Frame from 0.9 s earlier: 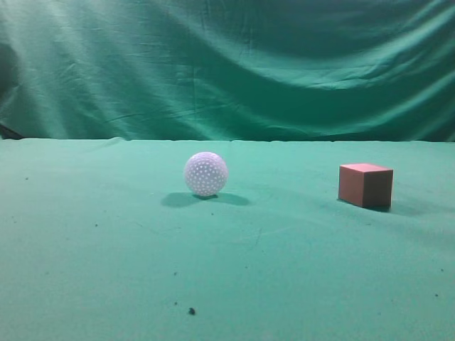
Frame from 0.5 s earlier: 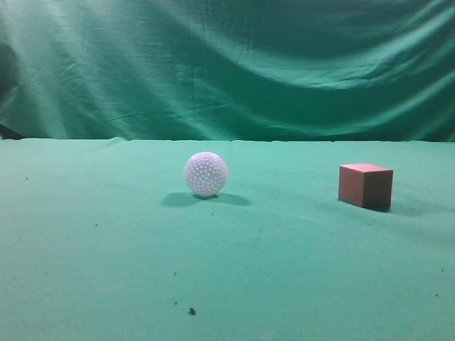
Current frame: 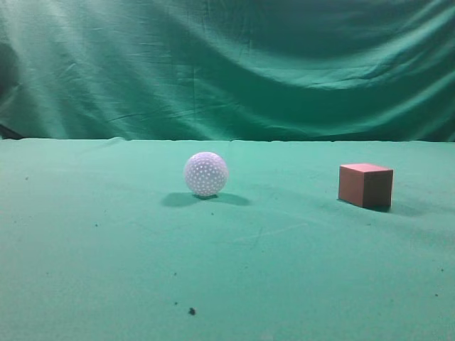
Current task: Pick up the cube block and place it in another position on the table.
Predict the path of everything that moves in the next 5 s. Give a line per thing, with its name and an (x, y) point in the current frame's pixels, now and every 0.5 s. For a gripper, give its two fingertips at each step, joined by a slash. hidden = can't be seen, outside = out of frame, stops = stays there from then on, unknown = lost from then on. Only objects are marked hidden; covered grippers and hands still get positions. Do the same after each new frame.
red cube block: (365, 185) (365, 185) (365, 185) (365, 185) (365, 185) (365, 185) (357, 175) (345, 160) (337, 152) (337, 155) (336, 158)
black robot gripper: outside outside outside (444, 50)/(454, 50) (385, 107)/(430, 107) (345, 179)/(399, 176) (338, 189)/(379, 184) (330, 171)/(364, 166) (325, 161)/(354, 156) outside outside

